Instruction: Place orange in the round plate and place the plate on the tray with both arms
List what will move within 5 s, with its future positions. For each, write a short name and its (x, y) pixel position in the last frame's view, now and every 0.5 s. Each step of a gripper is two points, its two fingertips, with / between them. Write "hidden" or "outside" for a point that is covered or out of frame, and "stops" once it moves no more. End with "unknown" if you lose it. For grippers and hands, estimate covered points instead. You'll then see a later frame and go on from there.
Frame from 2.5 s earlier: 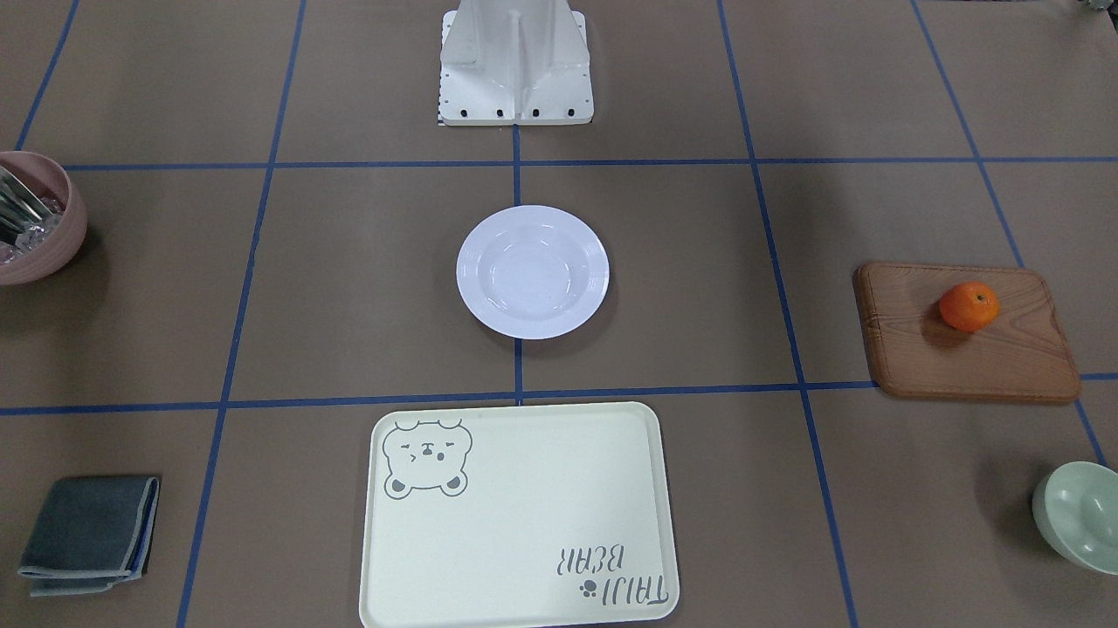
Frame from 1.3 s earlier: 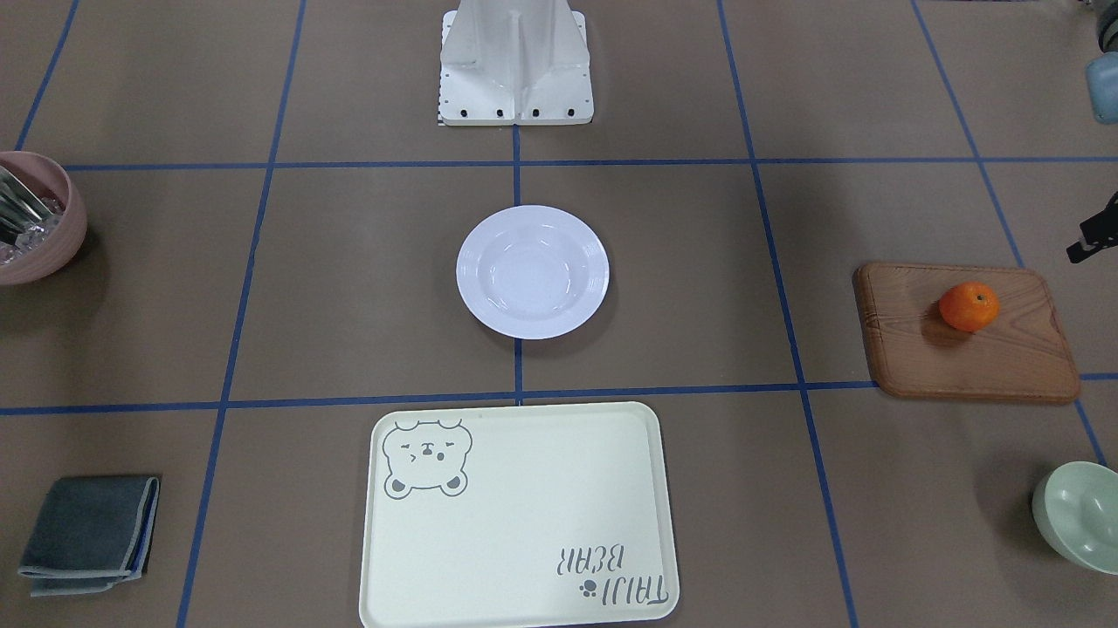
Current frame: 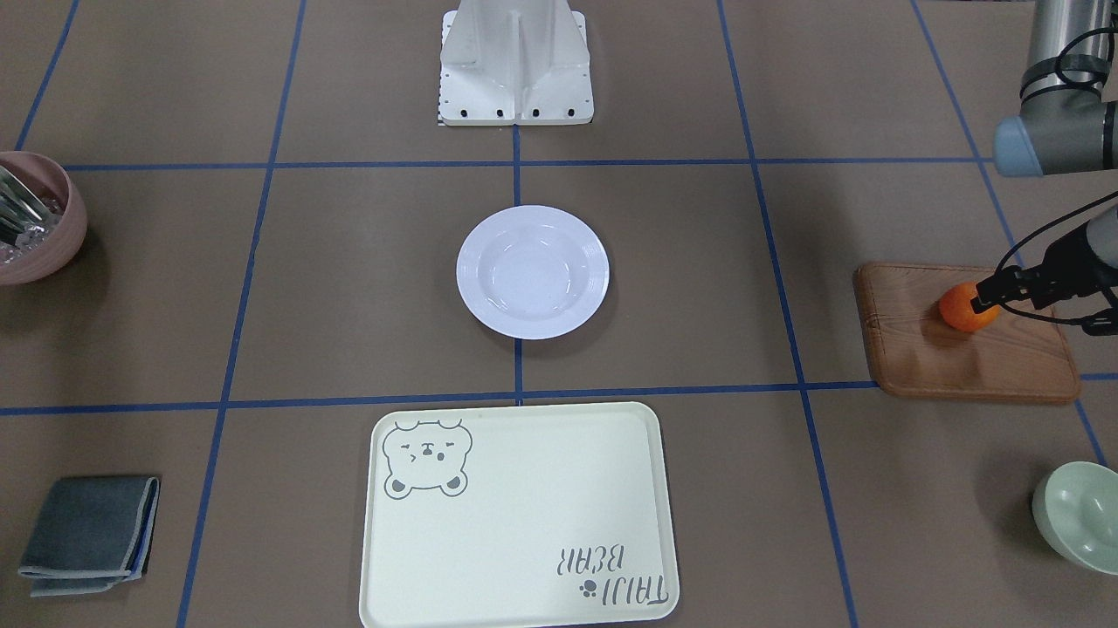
orange: (968, 307) (968, 307) (966, 307) (914, 316) (861, 325) (776, 319) (657, 297) (537, 275) stops
robot's left gripper: (1033, 303)/(976, 306) (1018, 309)/(963, 312) (998, 307)/(944, 310) (990, 310)/(941, 314) (935, 328)/(896, 337) (743, 316)/(705, 330) (611, 285)/(568, 300) (557, 266)/(515, 277) (552, 266)/(511, 277) stops
robot's right gripper: outside outside outside outside outside outside outside (12, 297)/outside (44, 291)/outside (55, 289)/outside (121, 290)/(52, 316)

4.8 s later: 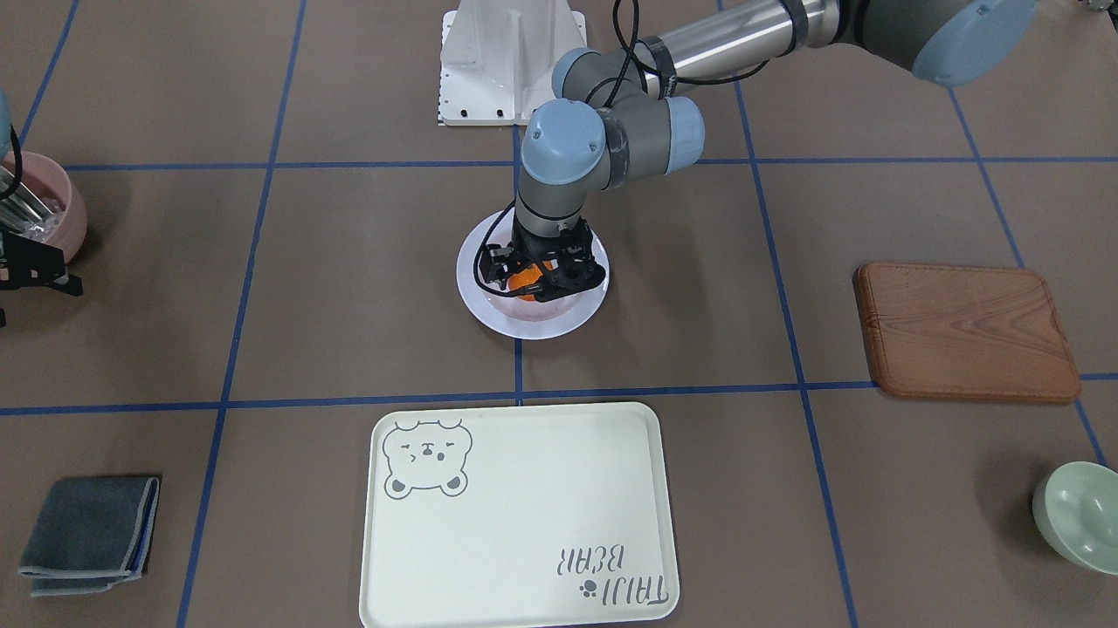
orange: (529, 276) (529, 276) (529, 276) (529, 276) (529, 276) (529, 276) (529, 276) (533, 276) (541, 278) (549, 284) (553, 308)
robot's left gripper: (560, 266)/(505, 281) (585, 262)/(528, 275) (667, 266)/(609, 279) (732, 282)/(673, 293) (742, 284)/(682, 295) stops
robot's right gripper: (79, 289)/(8, 319) (202, 287)/(138, 308) (312, 270)/(259, 287) (411, 270)/(369, 283) (474, 248)/(442, 260) (485, 241)/(455, 252) (487, 247)/(460, 257) (497, 256)/(472, 263) (503, 261)/(480, 266) (500, 263)/(498, 264) (494, 262)/(493, 263)

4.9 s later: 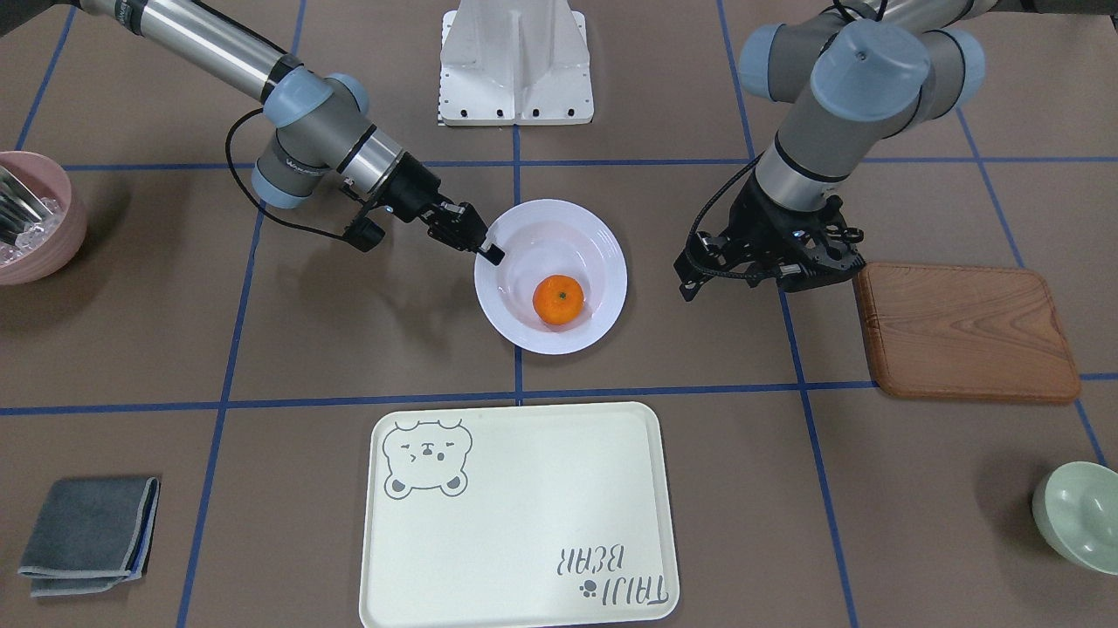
orange: (557, 300) (529, 354) (526, 415) (527, 476) (526, 512) (522, 502) stops
white round plate: (550, 276) (529, 327) (527, 387) (528, 448) (530, 489) stops
robot's left gripper: (747, 281)/(688, 293) (751, 277)/(691, 288) (762, 265)/(703, 275) (770, 255)/(712, 264) (777, 254)/(719, 263) (785, 254)/(728, 265) (852, 251)/(795, 259) (973, 264)/(906, 264) (1076, 268)/(1001, 260) (1115, 251)/(1040, 241) (1103, 242)/(1033, 229)
robot's right gripper: (496, 261)/(495, 262) (474, 297)/(473, 298) (495, 396)/(494, 396) (490, 444)/(485, 440) (465, 436)/(452, 425) (401, 404)/(390, 391) (228, 418)/(211, 406) (77, 425)/(24, 430) outside outside outside

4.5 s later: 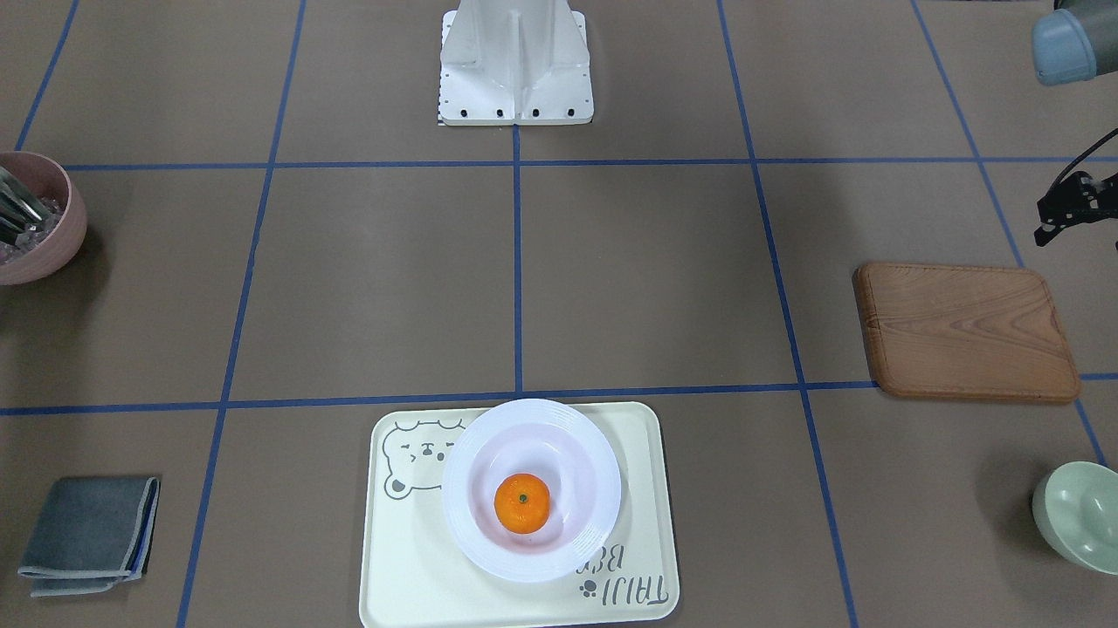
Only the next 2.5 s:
robot's left gripper: (1115, 251)/(1040, 240) (1103, 242)/(1033, 229) (1114, 230)/(1047, 218) outside/(1059, 219) outside/(1072, 227) outside/(1086, 237)

